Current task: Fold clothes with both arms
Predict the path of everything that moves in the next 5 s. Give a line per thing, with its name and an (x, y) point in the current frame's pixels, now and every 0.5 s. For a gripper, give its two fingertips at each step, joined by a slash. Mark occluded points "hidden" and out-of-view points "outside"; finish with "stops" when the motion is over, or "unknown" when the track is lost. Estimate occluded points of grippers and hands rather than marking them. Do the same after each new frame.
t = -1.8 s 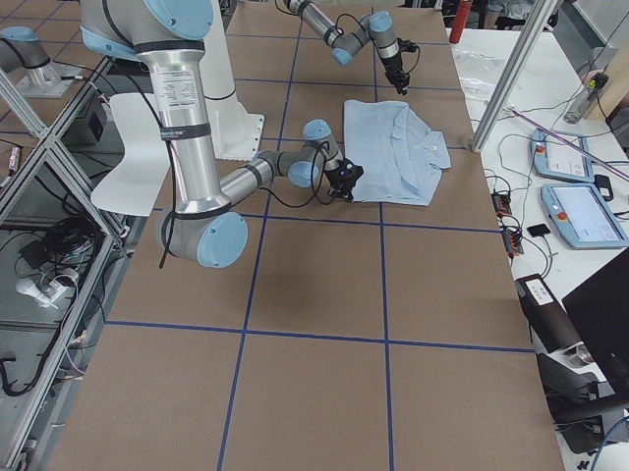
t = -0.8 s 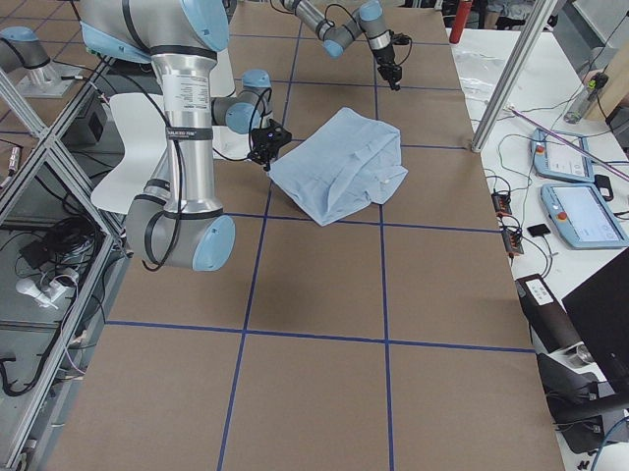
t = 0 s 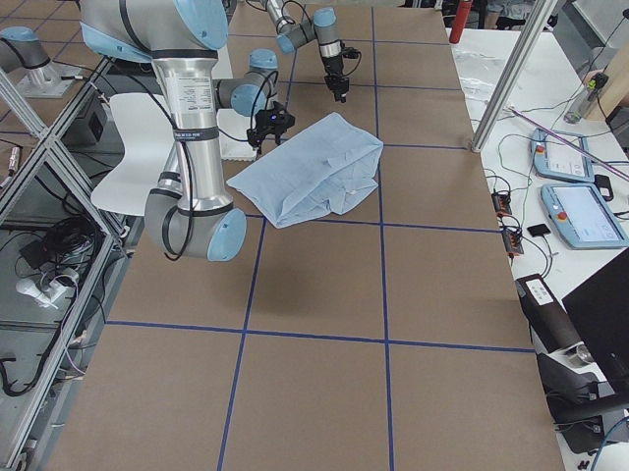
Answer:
light blue shirt: (311, 171) (311, 171) (311, 171) (311, 171) (311, 171) (315, 168) (328, 160) (343, 152) (358, 143) stops
robot's left gripper: (338, 102)/(344, 103) (328, 109)/(335, 113) (327, 112)/(333, 116) (324, 115)/(330, 118) (324, 117)/(329, 120) (335, 113)/(335, 113) (372, 92)/(372, 92) (410, 102)/(410, 102) (408, 99)/(411, 101) (385, 79)/(388, 82) (370, 64)/(372, 67)
robot's right gripper: (278, 145)/(261, 153) (329, 137)/(311, 150) (340, 139)/(322, 154) (341, 141)/(322, 155) (341, 142)/(322, 156) (340, 142)/(322, 156) (343, 139)/(325, 154) (344, 139)/(327, 154) (343, 140)/(326, 156) (321, 135)/(313, 152) (309, 138)/(313, 152)

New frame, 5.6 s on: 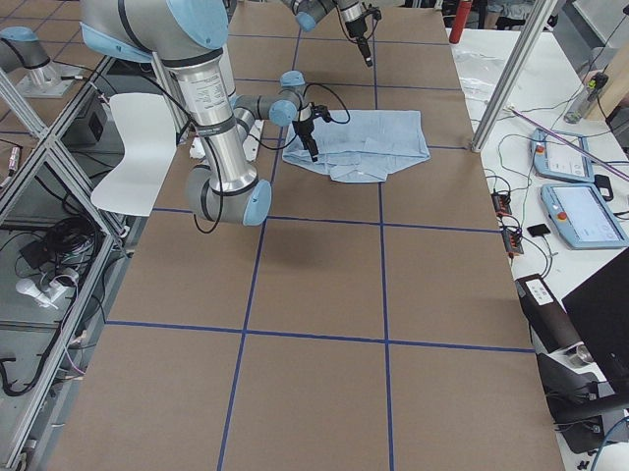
robot's right gripper: (307, 149)/(315, 160) (308, 162)/(316, 173) (305, 167)/(314, 178) (308, 150)/(312, 163) (304, 138)/(293, 153) (304, 145)/(288, 158) (304, 151)/(288, 163) (302, 153)/(288, 163) (300, 153)/(287, 163) stops

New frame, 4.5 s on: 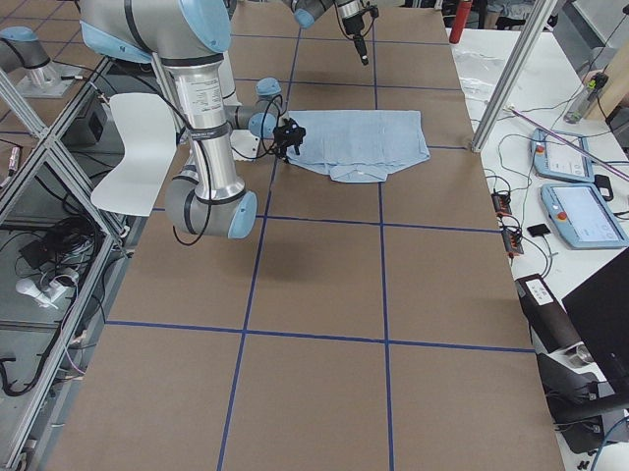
robot's left gripper: (365, 63)/(366, 65) (365, 63)/(366, 65) (364, 63)/(366, 65) (363, 64)/(366, 66) (349, 76)/(355, 77) (324, 95)/(331, 97) (299, 108)/(306, 110) (287, 111)/(294, 115) stops

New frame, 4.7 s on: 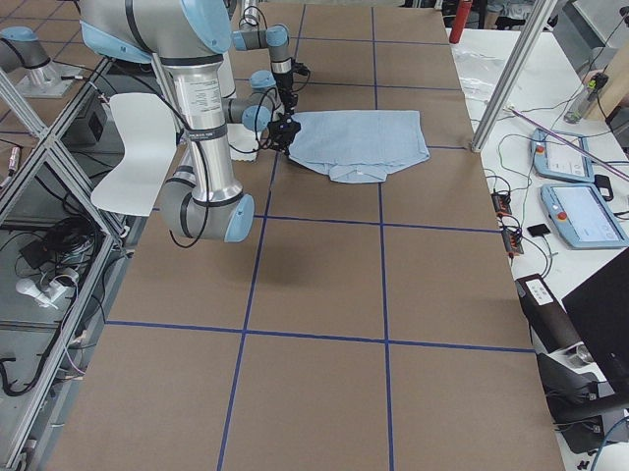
light blue shirt: (358, 143) (358, 143) (358, 143) (359, 143) (361, 143) (362, 143) (365, 142) (369, 141) (373, 140) (377, 142) (378, 142)
robot's left gripper: (288, 113)/(292, 115) (290, 114)/(290, 114) (291, 112)/(291, 112) (289, 93)/(289, 93) (298, 72)/(298, 72) (329, 72)/(329, 72) (354, 75)/(354, 75) (378, 85)/(378, 85) (394, 96)/(394, 96) (405, 99)/(405, 99) (402, 95)/(411, 97)
robot's right gripper: (288, 155)/(288, 155) (288, 155)/(287, 155) (287, 154)/(287, 154) (286, 142)/(286, 142) (295, 124)/(294, 124) (324, 114)/(324, 114) (359, 115)/(359, 115) (390, 122)/(389, 122) (404, 134)/(404, 134) (415, 139)/(414, 140) (428, 133)/(417, 144)

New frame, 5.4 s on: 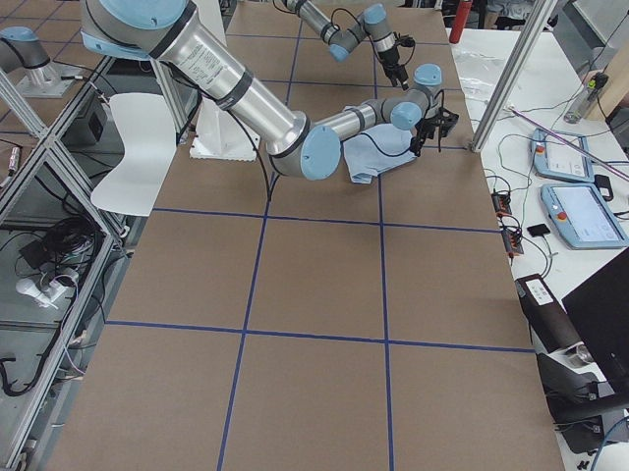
robot's left gripper: (396, 86)/(405, 90) (379, 56)/(380, 63) (370, 14)/(364, 23) outside/(365, 0) outside outside/(363, 2) outside/(360, 1) outside stops
robot's right gripper: (430, 140)/(417, 156) (423, 169)/(416, 188) (408, 224)/(408, 250) (376, 270)/(377, 301) (361, 282)/(361, 315) (359, 285)/(359, 318) (361, 278)/(362, 310) stops

